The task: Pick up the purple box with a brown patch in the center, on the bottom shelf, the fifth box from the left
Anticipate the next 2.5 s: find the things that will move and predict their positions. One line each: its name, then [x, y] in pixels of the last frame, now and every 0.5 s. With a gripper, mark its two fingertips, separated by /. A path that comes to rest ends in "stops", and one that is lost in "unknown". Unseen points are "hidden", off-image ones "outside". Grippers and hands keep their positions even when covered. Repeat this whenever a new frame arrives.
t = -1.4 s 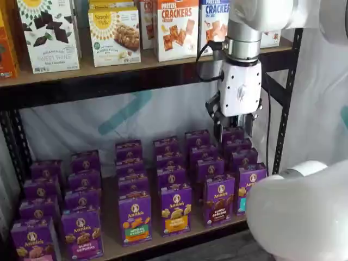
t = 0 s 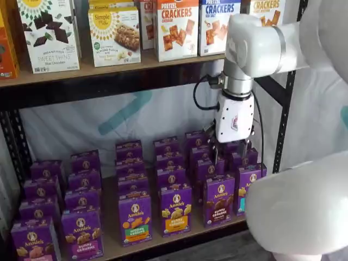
white gripper with black fingers: [215, 165]/[244, 160] [214, 179]/[241, 174] [212, 193]/[238, 188] [209, 204]/[235, 200] [207, 211]/[232, 206] [209, 210]/[233, 206]

